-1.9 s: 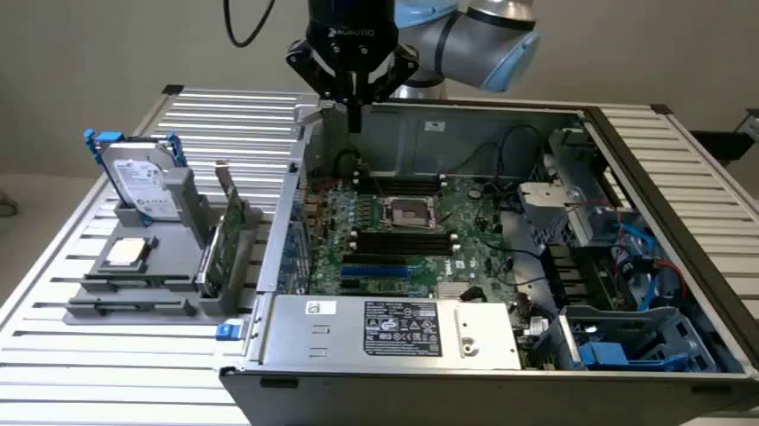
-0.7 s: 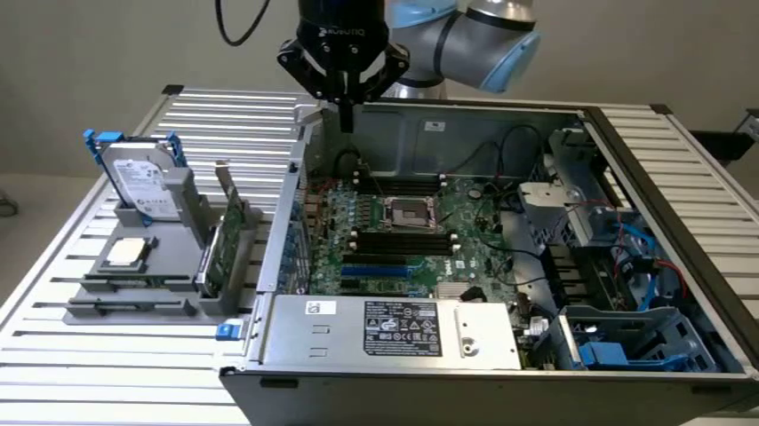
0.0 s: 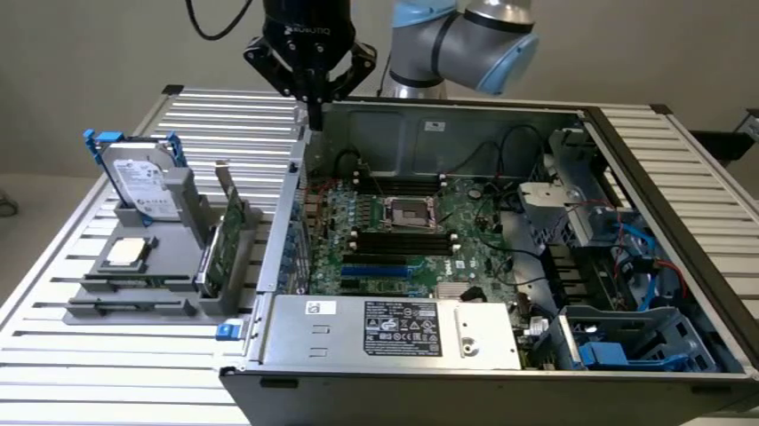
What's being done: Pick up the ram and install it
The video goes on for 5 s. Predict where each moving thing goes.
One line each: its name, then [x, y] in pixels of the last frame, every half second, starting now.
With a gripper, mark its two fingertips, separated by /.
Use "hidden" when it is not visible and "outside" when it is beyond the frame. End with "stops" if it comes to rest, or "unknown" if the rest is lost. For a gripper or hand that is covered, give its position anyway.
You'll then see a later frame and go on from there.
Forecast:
gripper: [318, 125]/[318, 125] [297, 124]/[296, 124] [276, 125]/[275, 125] [256, 127]/[255, 127] [238, 129]/[237, 128] [222, 129]/[222, 129] [204, 130]/[203, 129] [183, 130]/[183, 130] [171, 131]/[170, 131] [167, 131]/[167, 131] [164, 132]/[164, 132]

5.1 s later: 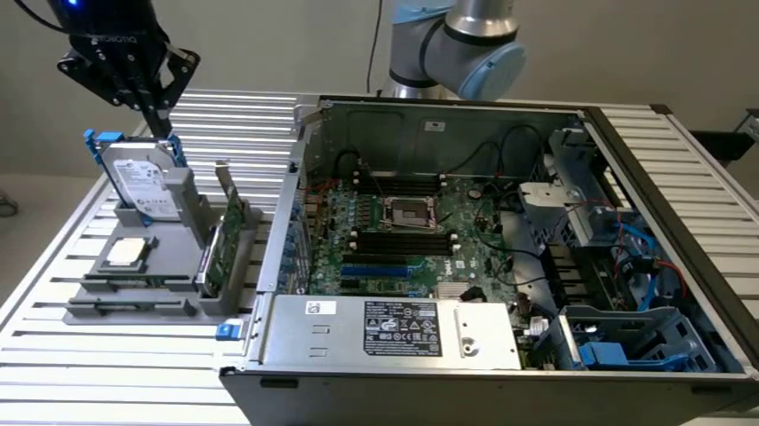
gripper: [163, 132]/[162, 132] [151, 133]/[150, 133] [137, 138]/[137, 138] [124, 145]/[124, 145] [112, 153]/[111, 153] [106, 160]/[105, 160] [102, 165]/[101, 165] stops

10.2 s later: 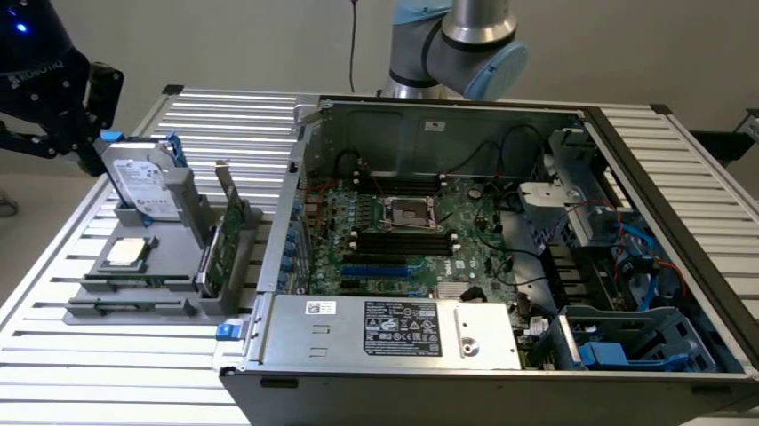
gripper: [95, 170]/[95, 171] [94, 171]/[94, 171] [94, 172]/[93, 172] [94, 173]/[93, 173] [95, 175]/[95, 175] [98, 177]/[98, 177] [100, 179]/[100, 180] [102, 181]/[102, 181] [100, 181]/[100, 182] [100, 178]/[95, 187] [101, 180]/[93, 197]

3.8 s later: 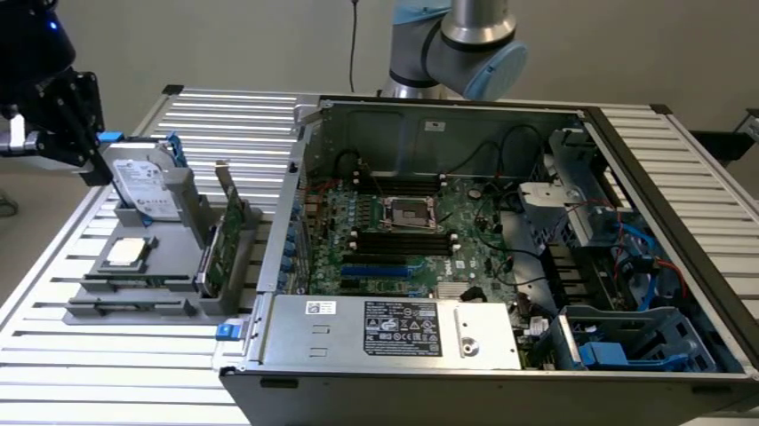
gripper: [101, 181]/[101, 182] [100, 179]/[98, 184] [101, 177]/[93, 195] [103, 184]/[94, 201] [106, 191]/[96, 209] [107, 200]/[97, 218] [110, 207]/[100, 225] [111, 214]/[101, 233] [110, 225]/[100, 243] [110, 236]/[100, 255] [112, 245]/[102, 264]

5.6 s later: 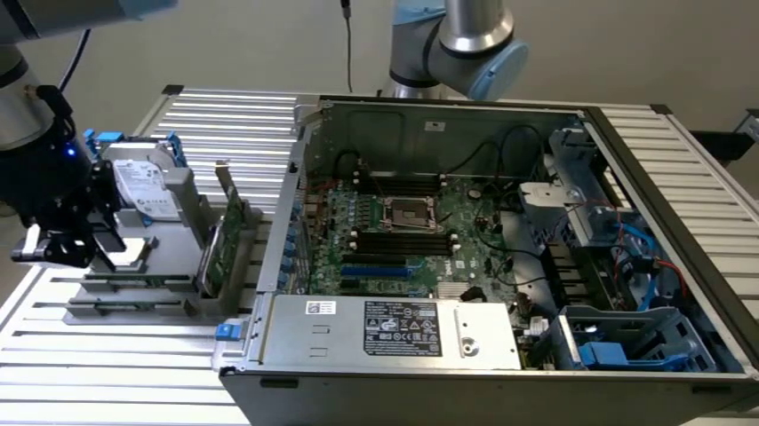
gripper: [115, 252]/[105, 272] [117, 259]/[108, 278] [120, 265]/[111, 284] [122, 271]/[113, 291] [124, 277]/[116, 297] [127, 283]/[118, 303] [129, 289]/[121, 308] [133, 294]/[125, 314] [137, 299]/[129, 319] stops

